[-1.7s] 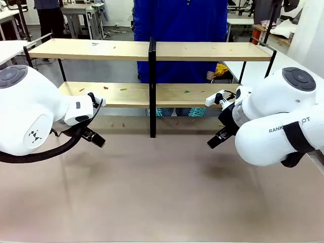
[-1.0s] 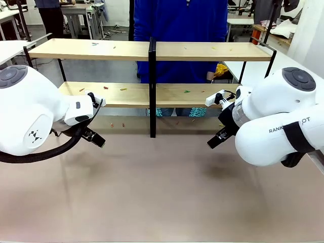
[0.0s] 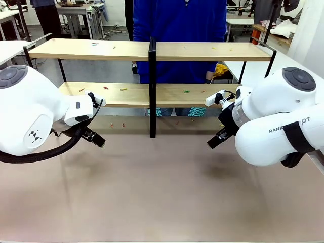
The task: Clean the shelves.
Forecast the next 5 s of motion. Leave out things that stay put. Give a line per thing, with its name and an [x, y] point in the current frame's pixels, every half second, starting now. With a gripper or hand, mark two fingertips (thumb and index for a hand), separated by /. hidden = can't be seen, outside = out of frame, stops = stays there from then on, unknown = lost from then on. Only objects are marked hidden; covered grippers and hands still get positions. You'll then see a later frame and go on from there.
turquoise microfiber duster: [197, 105] [197, 105] [197, 105] [196, 105] [185, 88] [176, 39] [186, 2] [197, 1] [207, 2] [213, 8] [214, 14]
left gripper: [103, 146]/[101, 147] [93, 118]/[91, 120] [82, 89]/[80, 93] [75, 68]/[72, 73] [77, 72]/[74, 77] [78, 59]/[76, 65] [81, 41]/[79, 48] [81, 44]/[79, 51] [82, 47]/[80, 54] [84, 50]/[82, 57] [84, 50]/[82, 57]
right gripper: [209, 145]/[212, 148] [221, 121]/[224, 125] [234, 98]/[237, 102] [245, 78]/[248, 83] [248, 76]/[267, 76] [250, 79]/[292, 71] [248, 80]/[290, 73] [247, 82]/[288, 75] stops
hand on the right: [202, 95]/[205, 101] [202, 95]/[205, 101] [202, 95]/[205, 101] [202, 95]/[204, 101] [196, 78]/[196, 85] [185, 33]/[182, 39] [181, 0]/[177, 2] [189, 1]/[186, 5] [196, 3]/[193, 8] [196, 9]/[194, 15] [196, 12]/[195, 18]

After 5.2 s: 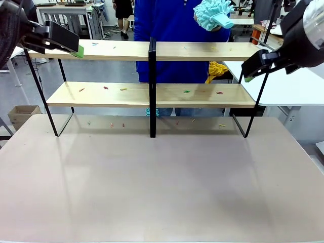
right gripper: [246, 80]/[287, 73] [245, 59]/[289, 53] [249, 52]/[291, 48] [249, 49]/[292, 47] [249, 49]/[292, 47] [249, 49]/[292, 47] [256, 51]/[291, 62] outside outside [260, 26]/[264, 0] [245, 29]/[247, 1]

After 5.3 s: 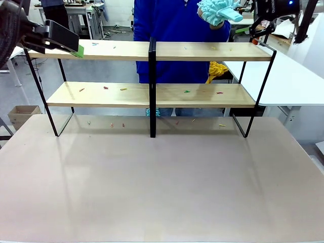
turquoise microfiber duster: [219, 11] [221, 11] [222, 11] [225, 12] [296, 0] [319, 0] [319, 1] [319, 1] [313, 1] [306, 1] [298, 52]
turquoise microfiber duster: [153, 106] [153, 106] [154, 106] [156, 106] [160, 106] [149, 107] hidden [147, 109] [159, 98] [175, 84] [166, 77]
right gripper: [235, 31]/[236, 1] [231, 26]/[231, 6] [228, 22]/[227, 10] [230, 20]/[228, 13] outside outside outside outside outside outside outside
hand on the left: outside outside outside outside outside [145, 109]/[142, 114] [144, 113]/[139, 117] [143, 111]/[140, 116] [155, 96]/[152, 101] [170, 78]/[167, 83] [153, 69]/[147, 74]
hand on the right: [199, 8]/[198, 13] [201, 8]/[199, 13] [202, 10]/[199, 14] [207, 15]/[194, 18] [211, 94]/[214, 99] [202, 109]/[200, 114] [198, 113]/[201, 117] [199, 110]/[200, 114] [189, 97]/[189, 103] [177, 83]/[176, 90] [188, 77]/[178, 87]

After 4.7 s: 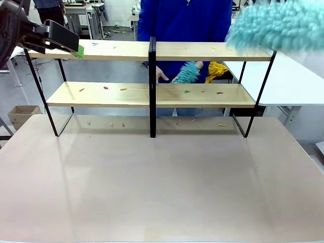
turquoise microfiber duster: [296, 26] [299, 68] [281, 86] [296, 85] [311, 83] [306, 85] [267, 86] [245, 89] [221, 90] [204, 91] [211, 96]
turquoise microfiber duster: [184, 84] [154, 72] [140, 63] [124, 64] [108, 65] [82, 68] [69, 101] [97, 83] [125, 83] [143, 103] [144, 109]
orange paper scrap: [82, 90] [82, 90] [82, 90] [82, 90] [82, 90] [76, 92] [67, 142] [66, 140] stops
red paper scrap: [106, 88] [106, 88] [106, 88] [105, 88] [105, 88] [76, 94] [61, 143] stops
yellow paper scrap: [123, 89] [123, 89] [123, 89] hidden hidden hidden [62, 147] [63, 150] stops
right gripper: outside outside outside outside outside outside [304, 93]/[298, 88] [270, 97]/[266, 93] [239, 101]/[235, 97] [221, 105]/[218, 102] [225, 112]/[222, 109]
hand on the left: [168, 79]/[158, 85] [142, 62]/[139, 66] [138, 43]/[133, 46] [124, 42]/[118, 45] [109, 42]/[103, 43] [84, 42]/[76, 45] [79, 74]/[72, 74] [105, 63]/[98, 64] [130, 66]/[124, 69] [144, 83]/[138, 85] [142, 109]/[140, 114]
hand on the right: [195, 64]/[173, 81] [182, 85]/[182, 92] [201, 89]/[202, 95] [196, 91]/[198, 97] [192, 93]/[193, 100] [191, 93]/[192, 100] [193, 93]/[194, 100] [196, 89]/[197, 96] [200, 86]/[202, 93] [205, 89]/[207, 96] [198, 107]/[197, 112]

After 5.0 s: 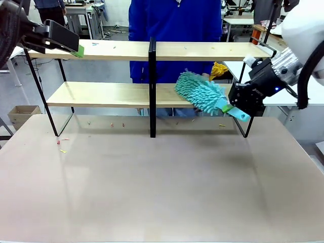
turquoise microfiber duster: [211, 96] [261, 94] [244, 98] [248, 101] [276, 88] hidden hidden hidden hidden hidden hidden
turquoise microfiber duster: [144, 109] hidden hidden hidden [153, 107] [166, 79] [184, 35] [180, 10] [184, 31] [219, 34] [236, 37]
two-tier wooden shelf with black frame: [212, 85] [217, 86] stops
blue paper scrap: [185, 48] [190, 49] [192, 49] [192, 49] [192, 49] [192, 49] [192, 49] [192, 49] [192, 49] hidden hidden
yellow paper scrap: [213, 48] [218, 49] [221, 49] [221, 49] [221, 49] [221, 49] [221, 49] [221, 49] [221, 49] hidden hidden
yellow paper scrap: [231, 50] [236, 50] [238, 50] [238, 50] [238, 50] hidden hidden [238, 50] [238, 50] [238, 50] hidden
right gripper: [225, 112]/[222, 109] [270, 109]/[266, 108] [249, 113]/[244, 113] [273, 116]/[269, 111] [287, 117]/[284, 110] outside outside outside outside outside outside
hand on the left: [142, 109]/[140, 114] [142, 113]/[137, 117] [142, 113]/[137, 117] outside outside outside outside [174, 16]/[179, 22] [181, 14]/[187, 15] [206, 18]/[209, 20] [219, 21]/[220, 24]
hand on the right: [198, 107]/[197, 112] [199, 112]/[201, 116] [199, 112]/[201, 116] [202, 102]/[204, 108] [206, 96]/[207, 102] [207, 95]/[209, 102] [207, 95]/[208, 102] [207, 95]/[208, 102] [208, 95]/[210, 101] [210, 95]/[212, 101] [211, 95]/[213, 102]

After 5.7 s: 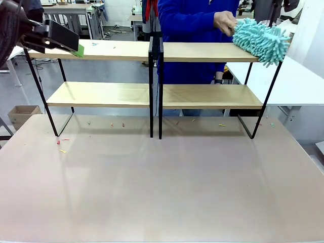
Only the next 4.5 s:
turquoise microfiber duster: hidden hidden hidden hidden hidden [235, 29] [197, 22] [158, 14] [149, 14] [148, 14]
turquoise microfiber duster: [259, 41] [259, 36] [251, 13] hidden hidden hidden hidden [166, 81] [178, 93] [188, 103]
right gripper: outside outside outside outside outside [285, 64]/[280, 57] [234, 45]/[228, 39] [183, 25]/[176, 21] [169, 23]/[162, 20] [167, 24]/[159, 21]
hand on the left: [236, 24]/[234, 30] [228, 19]/[230, 27] [216, 17]/[215, 22] [193, 49]/[191, 54] [170, 81]/[166, 85] [147, 112]/[142, 116] [154, 92]/[150, 96] [161, 72]/[157, 76] [178, 74]/[174, 78] [190, 79]/[185, 83]
hand on the right: [213, 96]/[215, 103] [213, 96]/[214, 103] [213, 96]/[214, 103] [209, 102]/[211, 107] [205, 107]/[207, 112] [201, 113]/[204, 117] [204, 105]/[206, 110] [207, 97]/[209, 104] [212, 95]/[214, 101] [216, 94]/[217, 100]

